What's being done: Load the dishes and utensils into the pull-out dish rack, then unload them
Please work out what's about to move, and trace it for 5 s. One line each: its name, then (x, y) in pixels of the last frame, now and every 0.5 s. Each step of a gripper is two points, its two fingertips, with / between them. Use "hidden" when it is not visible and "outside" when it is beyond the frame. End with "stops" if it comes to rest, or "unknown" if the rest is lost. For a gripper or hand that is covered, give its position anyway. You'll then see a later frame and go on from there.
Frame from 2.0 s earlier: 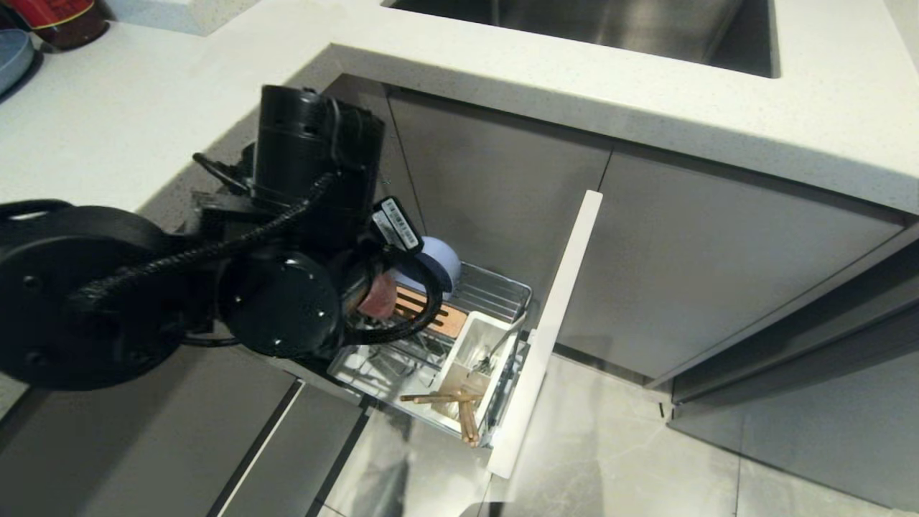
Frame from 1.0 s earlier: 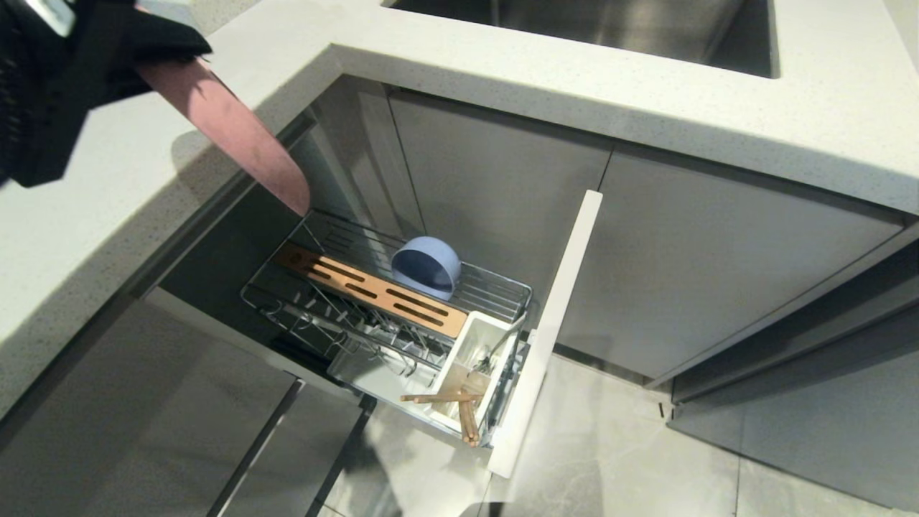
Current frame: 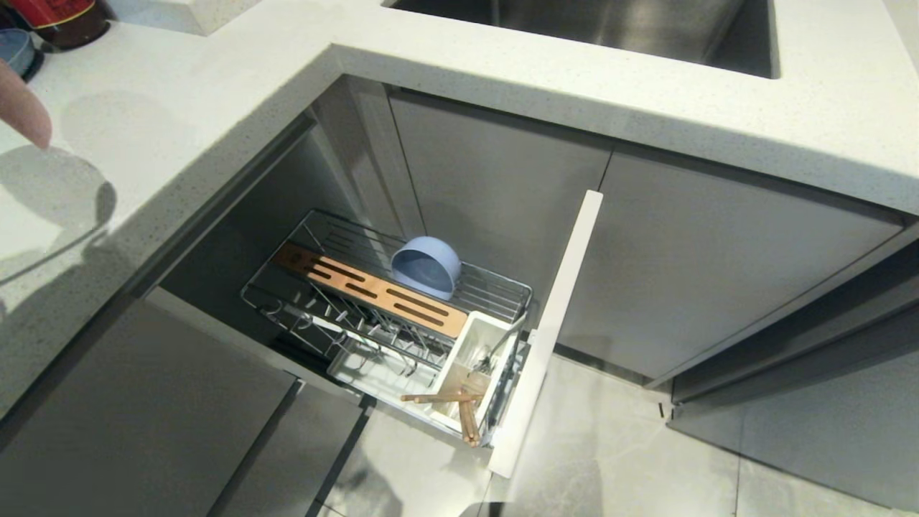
pink plate: (9, 98) hidden (3, 89) (3, 120) (4, 158) (4, 179) (5, 192) (6, 202) stops
robot's left gripper: outside outside outside/(6, 123) outside outside outside outside/(12, 253) outside/(71, 245) (48, 149)/(175, 162) (42, 56)/(72, 50) outside

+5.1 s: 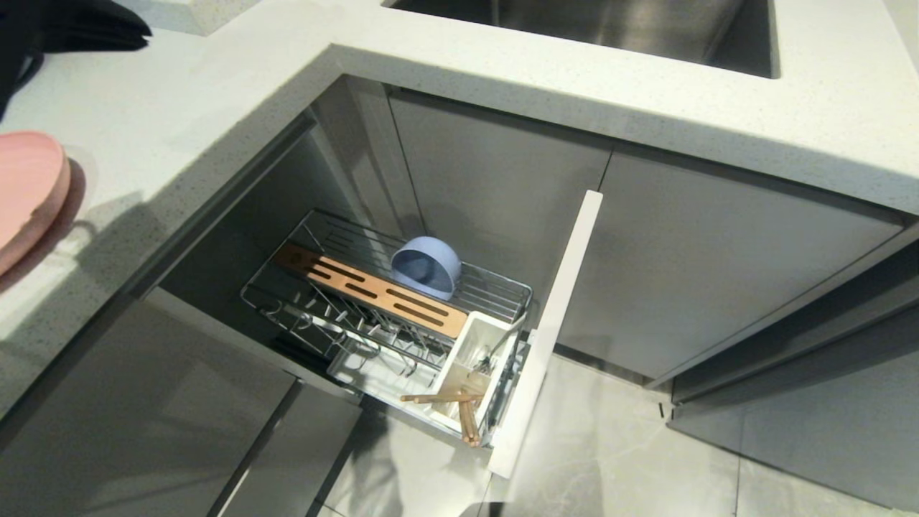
robot's left gripper: (138, 27)/(139, 25) (327, 147)/(328, 145) (406, 226)/(407, 225) (426, 260)/(427, 259) (416, 273)/(442, 258) (419, 271)/(465, 245) (414, 262)/(467, 235) (418, 263)/(472, 234) (421, 268)/(476, 241) (440, 261)/(459, 251) (447, 256)/(452, 253)

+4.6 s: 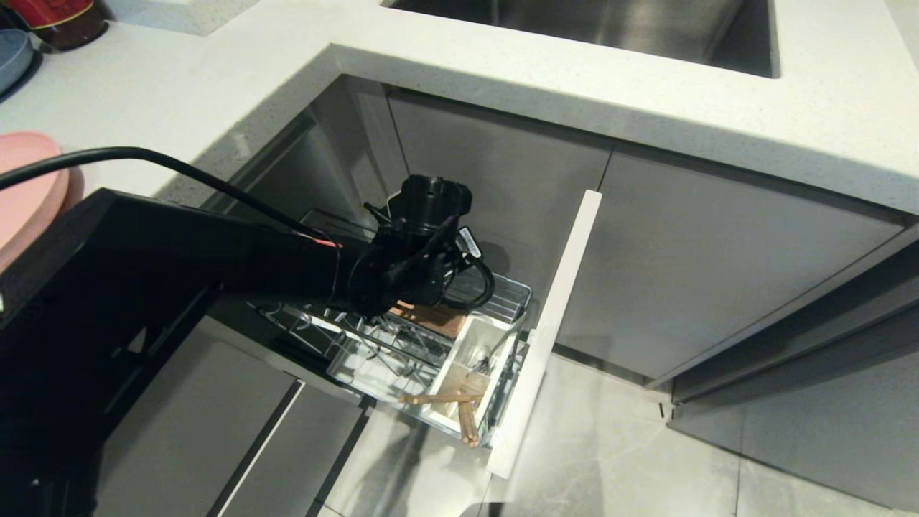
robot's left gripper: (448, 257)/(454, 254) (447, 255)/(452, 252) (441, 233)/(442, 232) (431, 199)/(432, 198) (375, 89)/(376, 88) outside outside outside outside outside outside

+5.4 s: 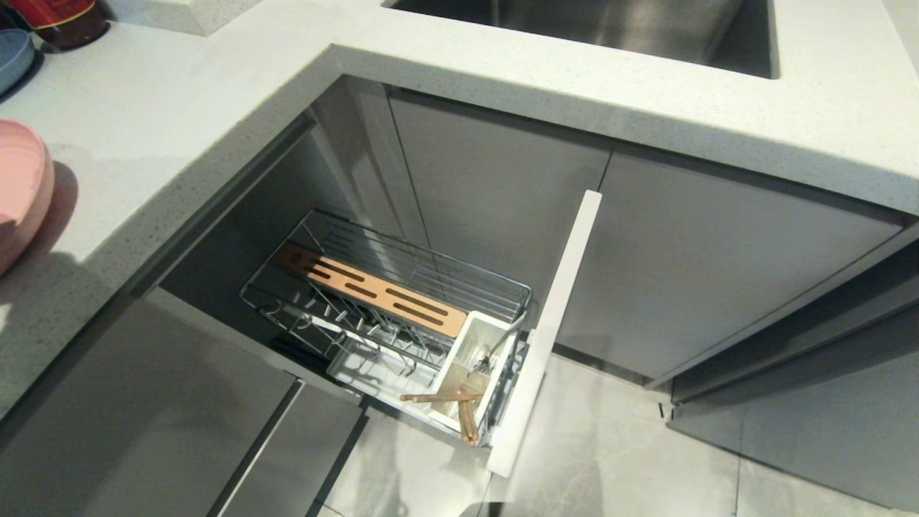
robot's left gripper: outside outside outside outside outside outside outside outside outside outside (294, 129)/(295, 128)

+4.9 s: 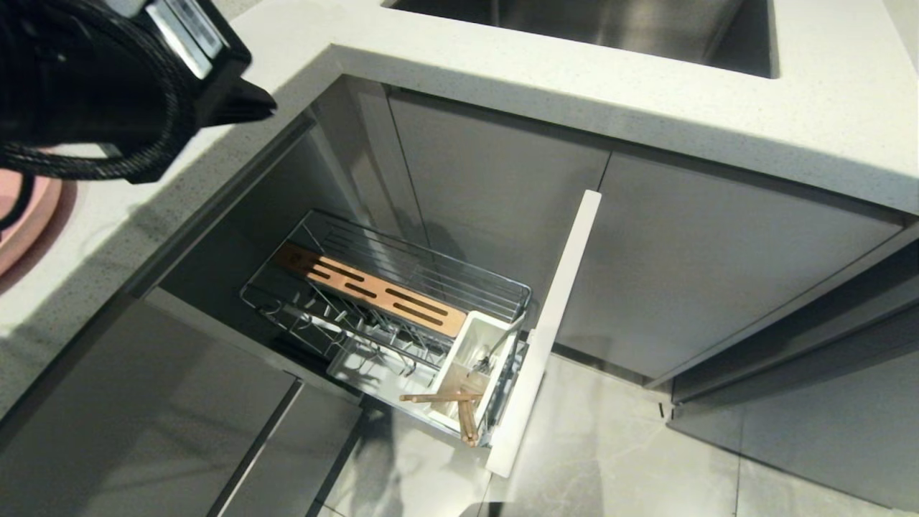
robot's left gripper: (268, 106)/(270, 105) (404, 246)/(405, 245) (456, 331)/(458, 331) (462, 362)/(464, 362) (453, 368)/(480, 379) (446, 364)/(503, 386) (444, 360)/(509, 384) (446, 360)/(513, 385) (441, 356)/(510, 381) stops

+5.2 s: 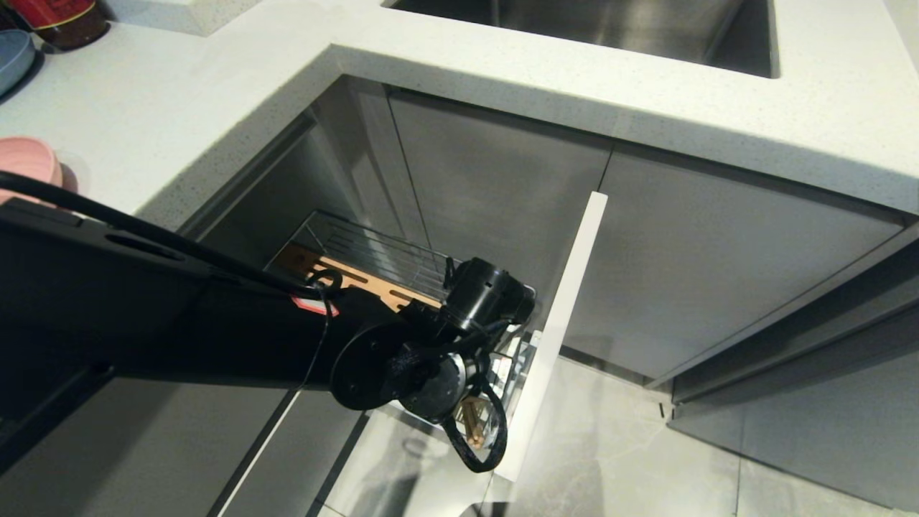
metal spoon: hidden hidden hidden hidden hidden hidden hidden hidden (241, 26) hidden (9, 78)
robot's left gripper: (449, 355)/(495, 371) (472, 362)/(474, 363) (471, 356)/(472, 356) (456, 327)/(457, 328) (443, 307)/(445, 308) (430, 284)/(432, 284) (392, 233)/(394, 233) (293, 102)/(295, 102) outside outside outside

